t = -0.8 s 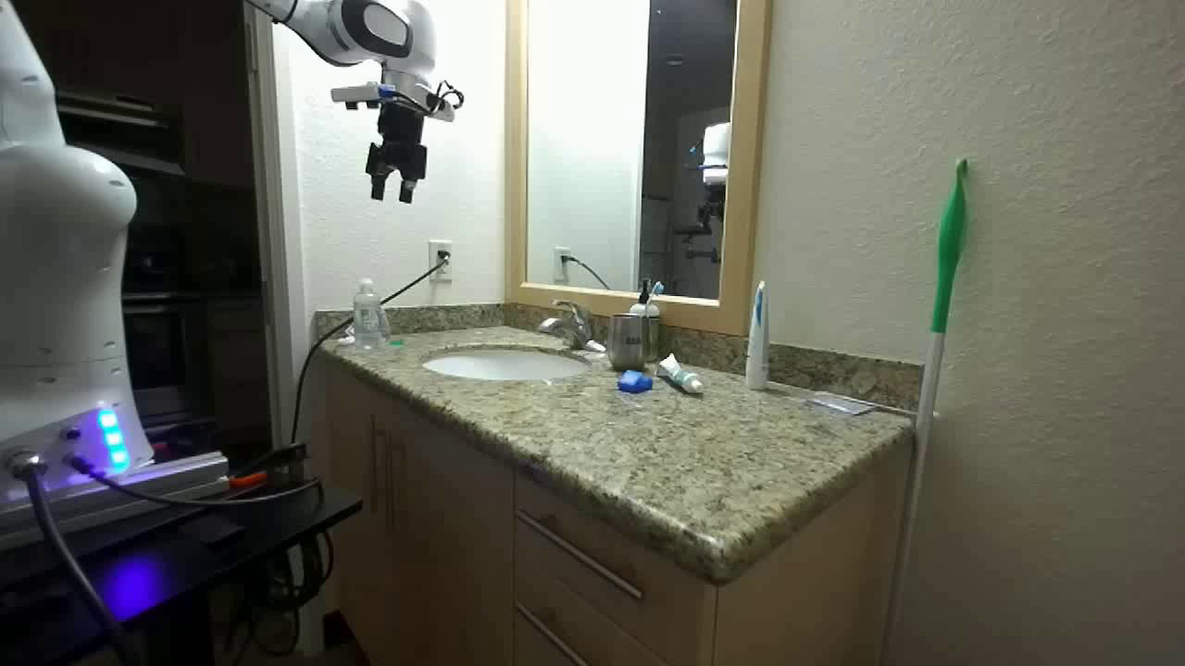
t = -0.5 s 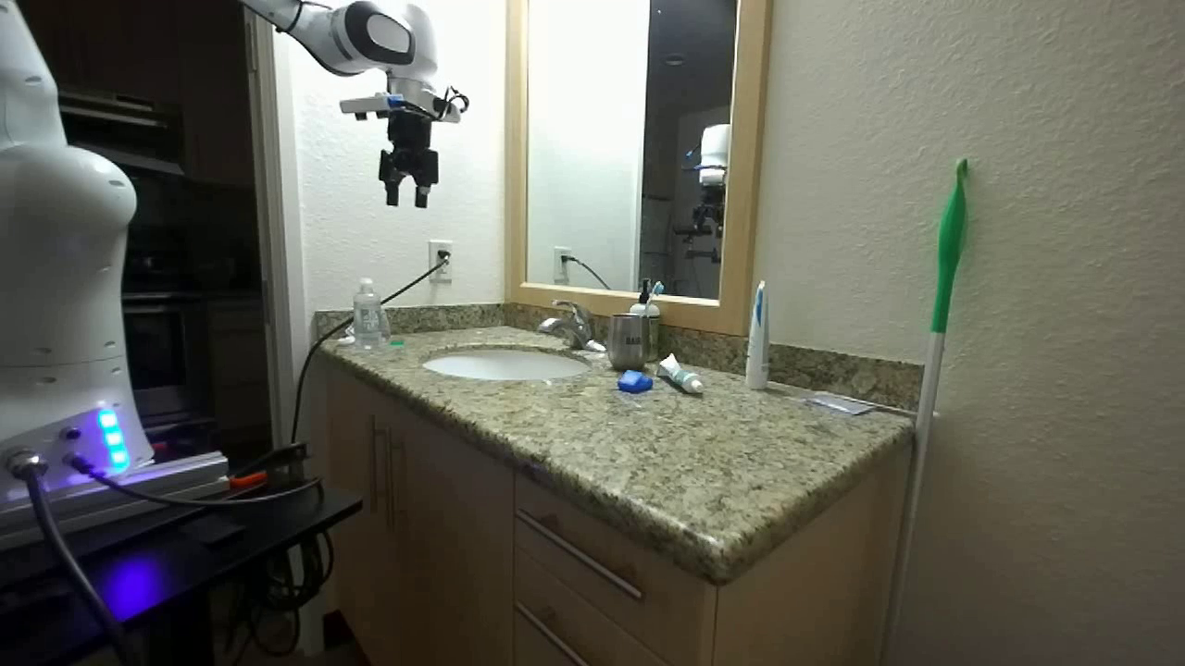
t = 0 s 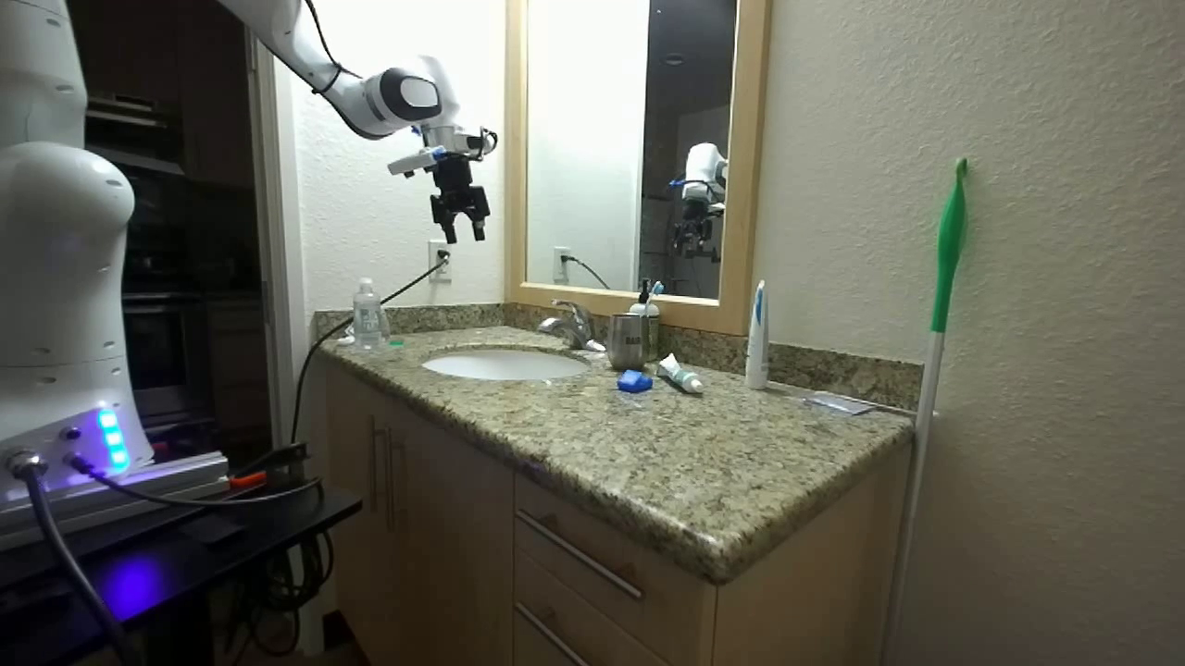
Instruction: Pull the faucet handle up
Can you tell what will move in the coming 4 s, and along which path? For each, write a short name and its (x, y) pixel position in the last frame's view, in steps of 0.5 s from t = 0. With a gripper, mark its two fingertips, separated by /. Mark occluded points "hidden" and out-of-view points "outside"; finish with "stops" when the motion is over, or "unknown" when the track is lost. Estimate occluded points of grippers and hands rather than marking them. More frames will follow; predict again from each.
black robot gripper: (452, 242)/(480, 240) (466, 249)/(492, 247) (496, 279)/(516, 280) (536, 303)/(549, 303) (562, 314)/(572, 312) (564, 313)/(572, 313) (562, 308)/(569, 311) (559, 302)/(566, 306) (557, 287)/(563, 290)

